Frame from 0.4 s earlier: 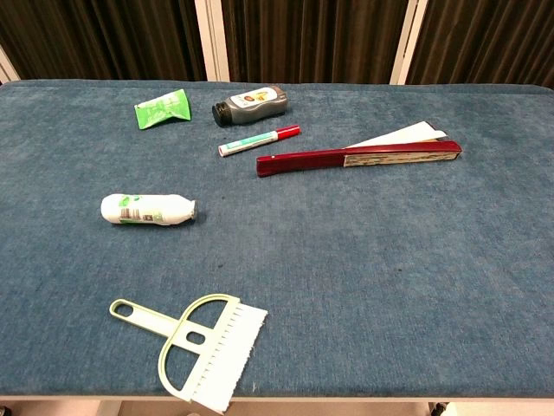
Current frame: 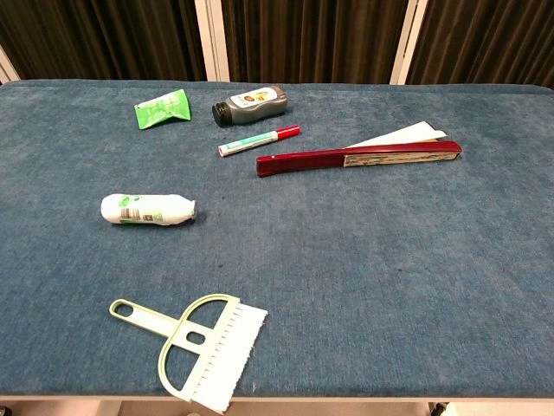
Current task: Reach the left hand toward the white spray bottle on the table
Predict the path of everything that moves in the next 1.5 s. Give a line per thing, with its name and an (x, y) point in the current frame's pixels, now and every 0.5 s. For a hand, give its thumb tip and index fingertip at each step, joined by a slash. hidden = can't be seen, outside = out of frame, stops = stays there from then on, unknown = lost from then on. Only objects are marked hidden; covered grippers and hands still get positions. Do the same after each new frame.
left robot hand: outside outside (54, 237)/(89, 165) (106, 238)/(142, 171)

